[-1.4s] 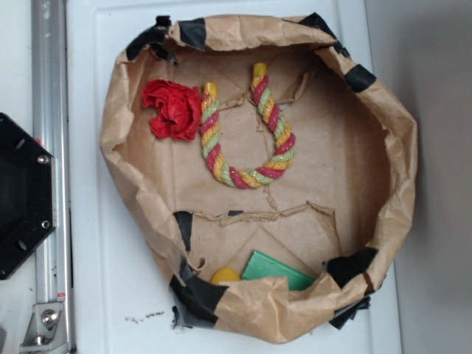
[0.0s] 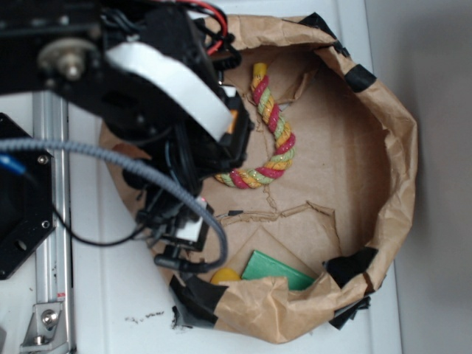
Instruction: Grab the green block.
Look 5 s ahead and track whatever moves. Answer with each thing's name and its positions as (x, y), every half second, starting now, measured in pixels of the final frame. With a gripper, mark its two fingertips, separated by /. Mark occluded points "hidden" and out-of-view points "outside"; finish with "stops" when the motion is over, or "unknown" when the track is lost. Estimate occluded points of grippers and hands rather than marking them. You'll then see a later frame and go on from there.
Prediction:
green block: (279, 279) (279, 279) (279, 279) (279, 279) (279, 280) (279, 282) hidden hidden hidden (273, 162) (265, 124)
yellow ball: (226, 282) (226, 282) (226, 282) (226, 282) hidden hidden hidden hidden (210, 290) (206, 289) (206, 288)
robot gripper: (198, 153)/(211, 111) (200, 151)/(213, 107) (232, 152)/(245, 110) (261, 193)/(274, 152) (270, 252)/(283, 211) (267, 279)/(281, 238) (268, 288)/(281, 248) (269, 292)/(281, 254) (271, 285)/(282, 254) (265, 194)/(272, 162) (264, 142)/(267, 105)

